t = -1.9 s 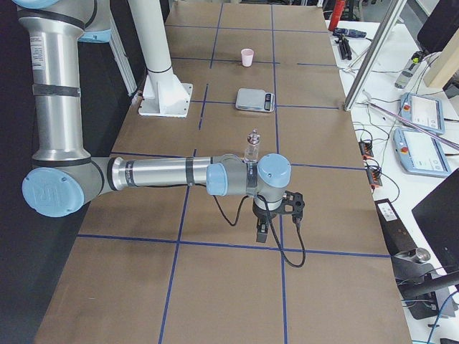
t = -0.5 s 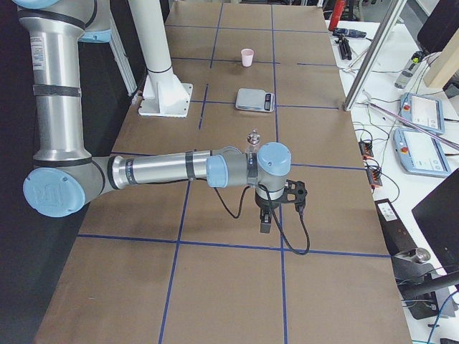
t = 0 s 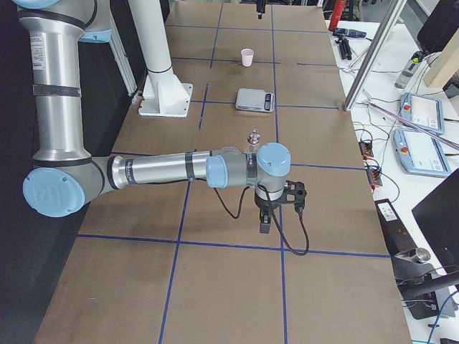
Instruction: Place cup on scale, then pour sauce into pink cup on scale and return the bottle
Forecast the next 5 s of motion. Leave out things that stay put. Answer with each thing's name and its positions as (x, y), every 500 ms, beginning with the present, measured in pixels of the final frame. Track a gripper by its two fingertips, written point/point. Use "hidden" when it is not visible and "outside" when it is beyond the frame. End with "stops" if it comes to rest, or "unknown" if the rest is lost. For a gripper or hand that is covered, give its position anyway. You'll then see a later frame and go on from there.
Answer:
robot's left gripper: (264, 14)/(261, 20) (254, 34)/(255, 40) (251, 40)/(253, 47) (250, 42)/(251, 49) (248, 45)/(250, 52) (247, 47)/(248, 54) (247, 51)/(248, 54) (247, 52)/(248, 54) (244, 48)/(244, 48) (247, 45)/(247, 46) (253, 60)/(253, 60)
robot's right gripper: (265, 205)/(263, 229) (264, 206)/(262, 230) (264, 205)/(263, 229) (264, 204)/(263, 228) (265, 203)/(264, 227) (265, 203)/(264, 227) (264, 204)/(263, 227) (264, 203)/(263, 227) (266, 201)/(266, 224) (265, 195)/(265, 218) (265, 189)/(265, 213)

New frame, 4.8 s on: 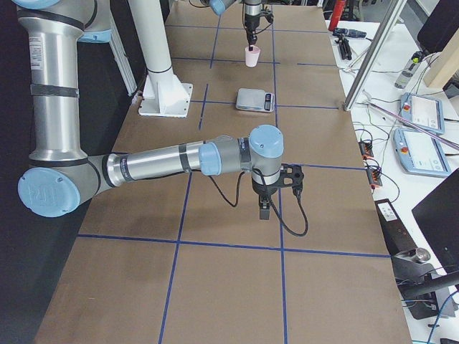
pink cup: (252, 57) (252, 68) (252, 79) (252, 91) stops
robot's left gripper: (252, 51)/(252, 51) (252, 73)/(253, 74) (249, 81)/(250, 81) (251, 85)/(251, 85) (252, 84)/(253, 85) (252, 74)/(256, 81) (251, 63)/(255, 70) (253, 50)/(255, 57) (257, 34)/(255, 41) (268, 10)/(260, 19) outside/(266, 9)
robot's right gripper: (265, 192)/(264, 216) (265, 183)/(265, 207) (264, 179)/(263, 202) (263, 178)/(263, 201) (263, 176)/(263, 199) (256, 166)/(256, 189) (231, 134)/(228, 154) (222, 118)/(218, 135) (224, 115)/(221, 131) (231, 118)/(231, 134) (235, 128)/(235, 143)

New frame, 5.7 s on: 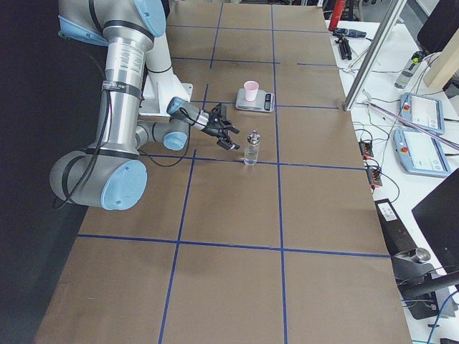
robot's right gripper: (238, 133)/(239, 148) (240, 138)/(240, 152) (241, 141)/(241, 154) (241, 144)/(241, 157) (243, 143)/(243, 156) (246, 144)/(246, 157) (249, 146)/(249, 158) (251, 147)/(251, 160) (253, 146)/(252, 159) (256, 146)/(255, 159) (258, 145)/(258, 156)

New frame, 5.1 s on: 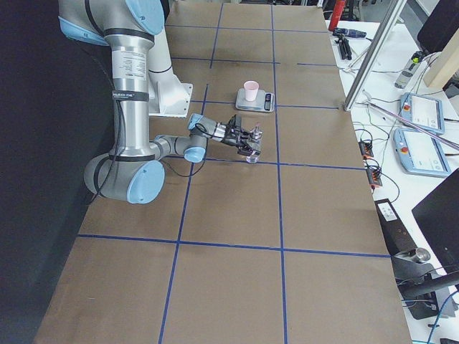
clear glass sauce bottle: (254, 145) (257, 132) (261, 119) (263, 114) (265, 109) (265, 106) (265, 104) (265, 102) (264, 100) stops
robot's left gripper: outside/(276, 5) outside/(276, 4) outside/(276, 4) outside/(276, 3) outside/(275, 3) outside/(268, 1) stops
robot's right gripper: (259, 144)/(259, 154) (263, 129)/(265, 139) (265, 118)/(267, 127) (268, 115)/(270, 122) (268, 112)/(272, 114) (268, 109)/(272, 109) (270, 108)/(273, 105) (269, 107)/(272, 101) (269, 106)/(271, 98) (267, 104)/(269, 95) (267, 100)/(268, 90)

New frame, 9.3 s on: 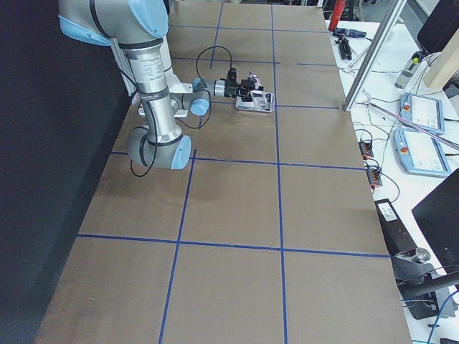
clear glass sauce bottle: (257, 94) (256, 93) (258, 107) (260, 121) (259, 132) (258, 140) (256, 144) (254, 145) stops
robot's right gripper: (263, 97)/(263, 90) (262, 96)/(264, 93) (262, 105)/(263, 108) (265, 121)/(264, 130) (267, 129)/(264, 139) (265, 140)/(261, 150) (262, 145)/(259, 154) (261, 145)/(258, 154) (260, 146)/(257, 155) stops

